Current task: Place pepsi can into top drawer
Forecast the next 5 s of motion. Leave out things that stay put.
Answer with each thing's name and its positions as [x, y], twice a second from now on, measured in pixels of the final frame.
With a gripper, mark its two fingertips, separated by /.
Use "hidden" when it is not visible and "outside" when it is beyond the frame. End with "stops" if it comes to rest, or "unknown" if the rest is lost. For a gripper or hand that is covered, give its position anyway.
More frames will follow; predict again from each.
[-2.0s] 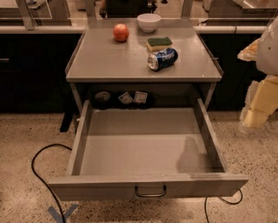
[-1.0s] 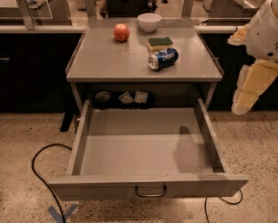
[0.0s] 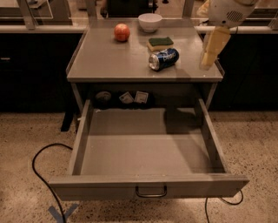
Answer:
robot gripper: [204, 68]/[198, 13] [185, 62]/[178, 14] [178, 61]/[171, 15] [174, 63]/[167, 18] [174, 66]/[167, 23] [173, 69]/[167, 28] [169, 72]/[162, 33] [166, 74]/[158, 36] [164, 76]/[156, 41] [163, 78]/[156, 46] [162, 79]/[156, 52]

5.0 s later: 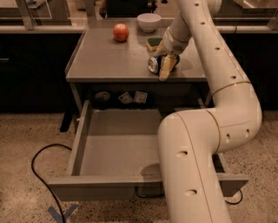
blue pepsi can: [164, 62] [165, 64] [161, 61] [155, 54] [152, 61] [151, 86] [150, 101] [151, 111] [153, 121] [151, 128] [148, 136]
robot gripper: [162, 79]/[156, 52] [162, 79]/[157, 54] [156, 74]/[153, 51] [148, 68]/[148, 45] [145, 76]/[146, 49] [145, 100]/[144, 74] [146, 115]/[143, 90] [147, 124]/[145, 101] [148, 133]/[146, 111] [146, 140]/[145, 119] [144, 148]/[143, 127]

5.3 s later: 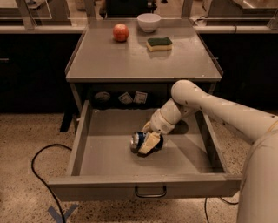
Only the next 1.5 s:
robot gripper: [142, 152]/[142, 132] [144, 155]/[143, 128] [146, 157]/[144, 124] [147, 159]/[145, 122]

